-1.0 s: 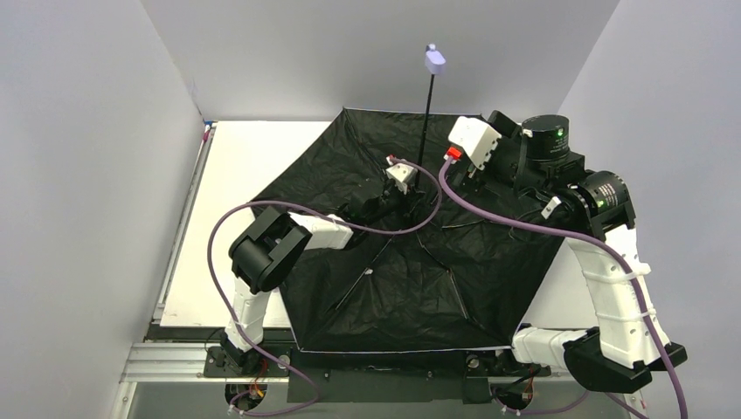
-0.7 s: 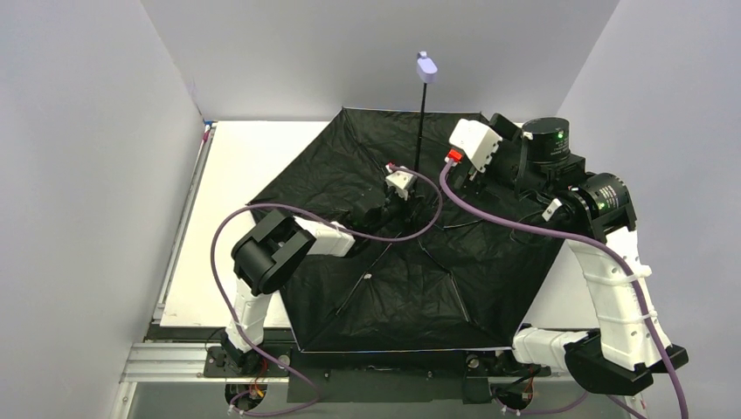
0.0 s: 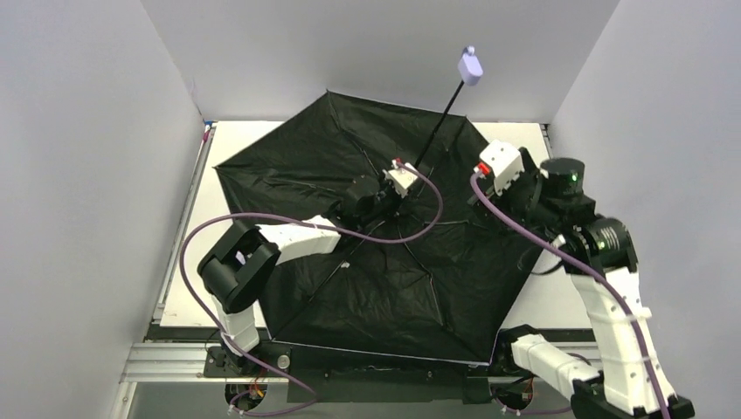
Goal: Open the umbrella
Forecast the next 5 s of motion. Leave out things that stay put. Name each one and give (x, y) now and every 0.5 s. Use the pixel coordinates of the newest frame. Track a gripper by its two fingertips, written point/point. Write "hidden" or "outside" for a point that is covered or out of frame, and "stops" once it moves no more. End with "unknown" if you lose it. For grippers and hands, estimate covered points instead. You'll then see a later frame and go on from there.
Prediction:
lavender umbrella with black lining: (380, 222) (353, 161) (304, 99) (295, 84) (317, 88) (333, 94) (336, 91) (333, 82) (333, 77) (333, 72) (338, 60)
robot's left gripper: (408, 184)/(411, 186) (398, 126)/(401, 130) (368, 88)/(370, 92) (353, 86)/(352, 89) (361, 100)/(360, 102) (362, 102)/(361, 104) (368, 100)/(367, 102) (357, 92)/(356, 94) (362, 91)/(361, 93) (360, 83)/(359, 85) (354, 62)/(353, 65)
robot's right gripper: (476, 208)/(504, 178) (471, 229)/(504, 211) (469, 192)/(507, 188) (482, 160)/(512, 165) (431, 203)/(451, 191) (417, 243)/(427, 226) (404, 264)/(406, 255) (407, 282)/(405, 279) (404, 281)/(403, 280) (403, 271)/(403, 270) (400, 256)/(400, 254)

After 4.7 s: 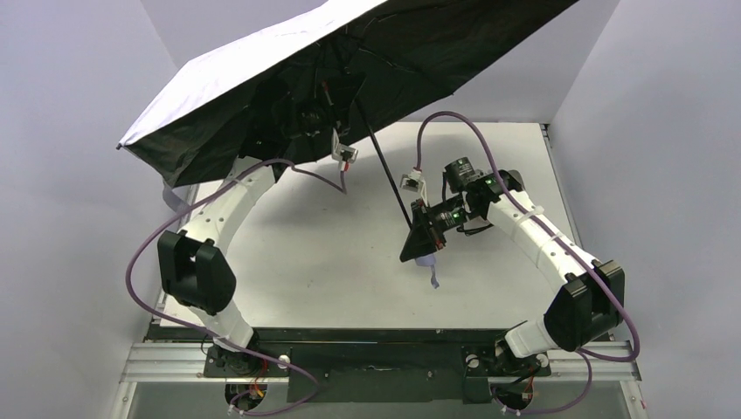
lavender umbrella with black lining: (337, 67) (338, 54) (340, 43) (338, 37) (333, 51) (327, 77) (322, 85) (356, 91) (391, 102) (388, 130) (400, 123)
robot's left gripper: (360, 72)/(360, 74) (355, 56)/(354, 59) (361, 39)/(360, 42) (362, 32)/(361, 36) (352, 48)/(351, 52) (350, 71)/(345, 83) (344, 94)/(338, 116) (336, 171)/(336, 211) (315, 231)/(315, 276) (274, 263)/(275, 307) (268, 255)/(270, 298)
robot's right gripper: (401, 261)/(401, 259) (400, 250)/(400, 248) (398, 236)/(399, 234) (398, 230)/(399, 228) (398, 234)/(399, 232) (403, 260)/(404, 258) (395, 253)/(396, 252) (393, 247)/(394, 246) (403, 256)/(405, 255) (407, 265)/(409, 264) (397, 257)/(402, 255)

